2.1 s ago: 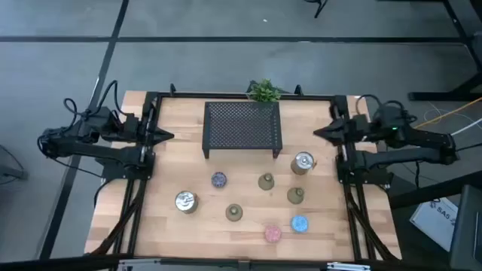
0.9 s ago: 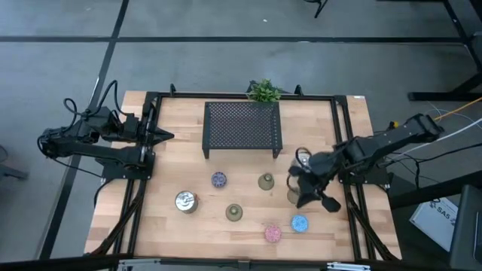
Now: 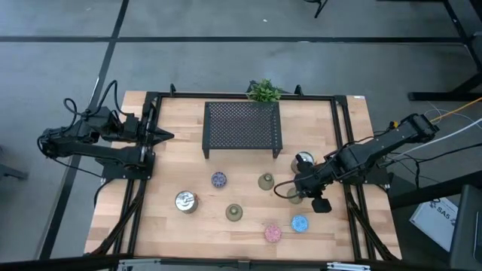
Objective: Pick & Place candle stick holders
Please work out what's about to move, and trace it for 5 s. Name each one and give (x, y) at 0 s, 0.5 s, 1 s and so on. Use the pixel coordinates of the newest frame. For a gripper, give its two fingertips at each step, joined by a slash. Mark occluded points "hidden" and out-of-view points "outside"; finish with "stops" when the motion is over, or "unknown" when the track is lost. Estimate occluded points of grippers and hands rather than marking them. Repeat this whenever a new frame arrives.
green glass candlestick holder: (295, 195) (295, 195) (295, 195) (295, 195) (296, 195) (295, 200) (289, 182) (279, 148) (272, 123) (269, 114) (269, 108)
robot's right gripper: (300, 198)/(300, 198) (301, 197)/(300, 194) (302, 199)/(300, 193) (301, 199)/(300, 193) (301, 197)/(301, 195) (299, 198)/(299, 196) (295, 185)/(295, 184) (283, 154)/(283, 152) (280, 111)/(280, 109) (276, 104)/(276, 103) (273, 105)/(272, 103)

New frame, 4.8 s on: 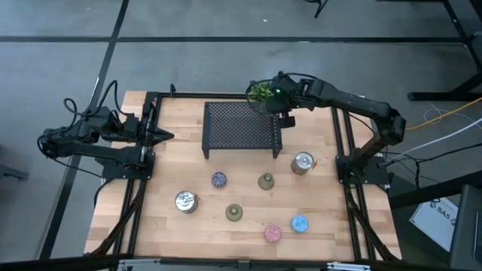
robot's right gripper: (274, 105)/(273, 104) (272, 105)/(272, 101) (272, 106)/(272, 97) (286, 105)/(287, 96) (285, 109)/(287, 104) (276, 103)/(278, 97) (286, 116)/(287, 110) (290, 144)/(291, 139) (285, 178)/(285, 172) (272, 192)/(271, 186) (270, 193)/(270, 186)

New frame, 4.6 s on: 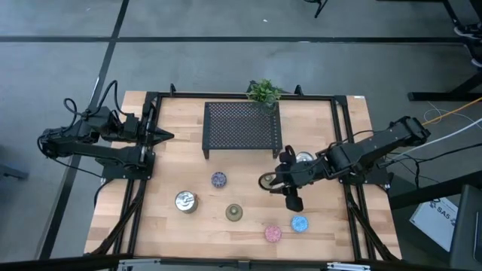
robot's right gripper: (271, 193)/(270, 186) (270, 193)/(269, 186) (261, 183)/(261, 176) (255, 186)/(254, 179) (260, 187)/(259, 180) (268, 186)/(266, 180) (268, 184)/(267, 178) (270, 184)/(269, 179) (269, 181)/(268, 177) (269, 183)/(268, 178) (268, 186)/(267, 178)

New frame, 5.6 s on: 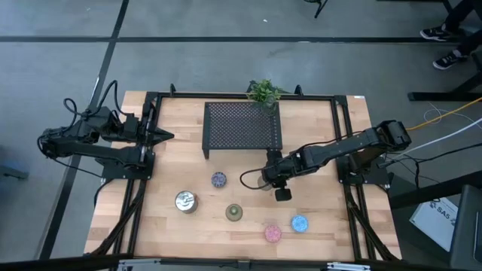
green glass candlestick holder: (265, 182) (265, 183) (264, 185) (258, 194) (261, 194) (268, 180) (274, 167) (280, 153) (278, 146) (275, 139) (273, 131)
robot's right gripper: (267, 184)/(267, 180) (267, 184)/(267, 181) (266, 186)/(265, 184) (261, 186)/(261, 185) (265, 185)/(265, 184) (269, 173)/(269, 171) (275, 158)/(275, 156) (284, 145)/(284, 143) (291, 134)/(291, 132) (282, 130)/(282, 129) (277, 121)/(277, 119)

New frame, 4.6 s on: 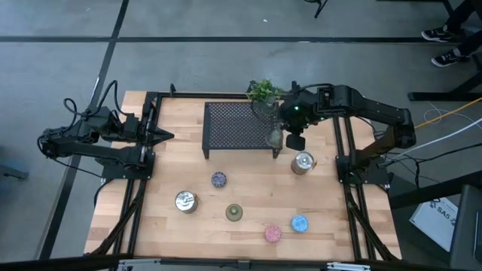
green glass candlestick holder: (275, 138) (273, 130) (271, 124) stops
robot's right gripper: (281, 128)/(281, 127) (276, 120)/(276, 119) (274, 119)/(275, 117) (274, 115)/(274, 114) (273, 115)/(274, 113) (272, 121)/(272, 117) (272, 122)/(274, 113) (280, 147)/(281, 139) (287, 179)/(288, 172) (280, 204)/(281, 197) (270, 213)/(272, 206)

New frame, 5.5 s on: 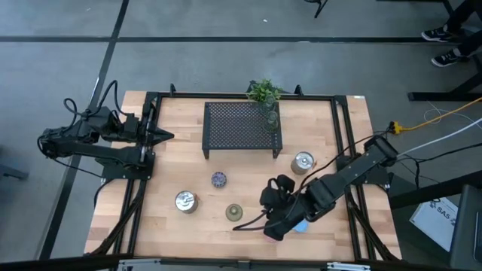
robot's right gripper: (263, 212)/(265, 204) (244, 227)/(247, 215) (224, 228)/(227, 216) (223, 224)/(225, 211) (229, 221)/(230, 208) (232, 220)/(233, 210) (234, 215)/(234, 208) (233, 211)/(234, 209) (234, 215)/(235, 212) (234, 209)/(235, 207) (237, 198)/(238, 196)

